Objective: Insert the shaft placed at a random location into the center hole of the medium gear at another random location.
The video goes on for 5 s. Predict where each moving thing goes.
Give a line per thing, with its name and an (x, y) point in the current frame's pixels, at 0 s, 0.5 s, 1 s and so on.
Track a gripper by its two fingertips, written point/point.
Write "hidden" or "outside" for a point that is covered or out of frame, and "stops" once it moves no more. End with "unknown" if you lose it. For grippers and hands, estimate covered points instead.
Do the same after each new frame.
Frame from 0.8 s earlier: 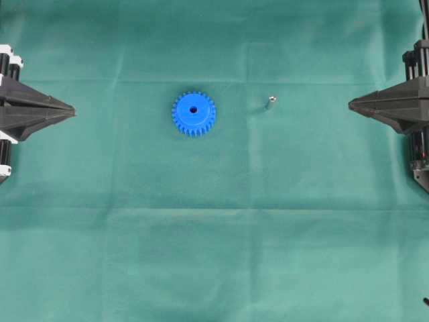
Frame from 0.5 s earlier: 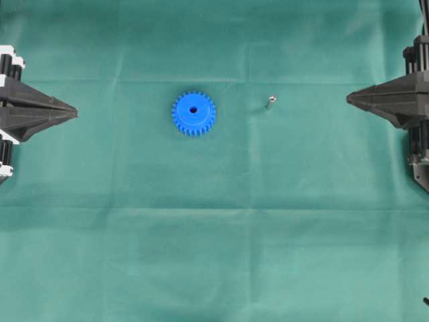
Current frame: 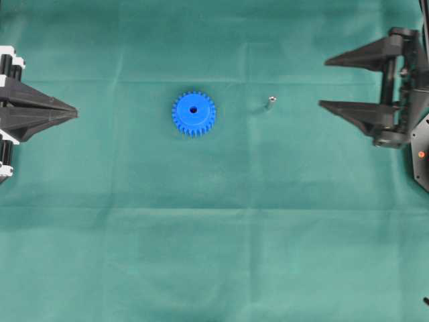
small metal shaft: (271, 103) (271, 103) (271, 103) (271, 103) (271, 102) (270, 98) (263, 93) (243, 95) (223, 96) (207, 98) (193, 99)
robot's right gripper: (316, 106)/(322, 55) (277, 105)/(285, 63) (268, 114)/(276, 77) (265, 115)/(273, 82) (268, 101)/(269, 95) (267, 101)/(269, 95) (269, 90)/(270, 83) (267, 89)/(268, 83) (222, 96)/(223, 90) (188, 99)/(189, 93) (185, 99)/(186, 93)

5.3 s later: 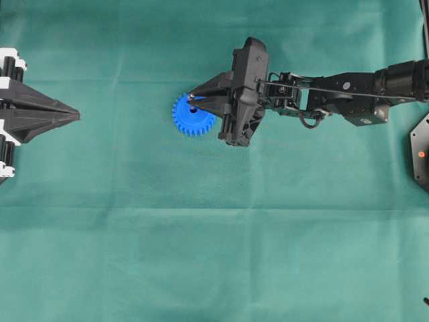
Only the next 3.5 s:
small metal shaft: (192, 101) (192, 102) (192, 102) (193, 100) (192, 104) (193, 107) stops
robot's right gripper: (186, 100)/(187, 94) (185, 102)/(186, 96) (187, 102)/(188, 96) (187, 101)/(188, 94) (186, 105)/(187, 99) (186, 107)/(187, 101) stops

